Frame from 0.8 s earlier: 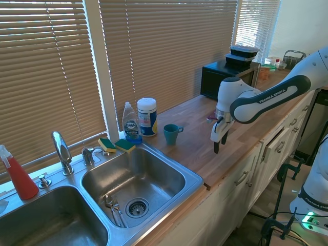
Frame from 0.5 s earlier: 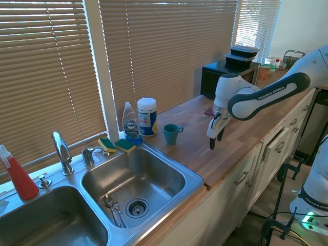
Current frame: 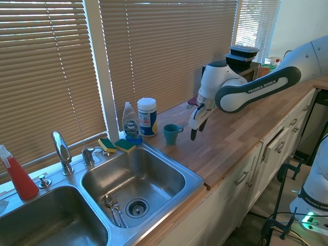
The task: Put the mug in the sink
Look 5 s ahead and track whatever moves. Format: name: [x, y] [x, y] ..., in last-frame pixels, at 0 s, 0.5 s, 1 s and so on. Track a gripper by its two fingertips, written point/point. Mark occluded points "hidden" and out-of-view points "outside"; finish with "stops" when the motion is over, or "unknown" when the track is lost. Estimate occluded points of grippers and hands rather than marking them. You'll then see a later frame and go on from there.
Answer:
teal mug: [172, 134] [172, 134] [172, 134] [172, 134] [172, 134] [171, 133] [171, 132] [161, 145] [143, 165] [140, 175] [143, 182]
gripper: [200, 132]/[192, 140] [177, 126]/[167, 133] [170, 130]/[159, 137] [170, 133]/[159, 140] [168, 136]/[162, 141] [168, 138]/[165, 139] [165, 137]/[165, 137] [155, 149]/[155, 149] [135, 176]/[134, 176] [133, 180]/[133, 180] [137, 186]/[136, 187]

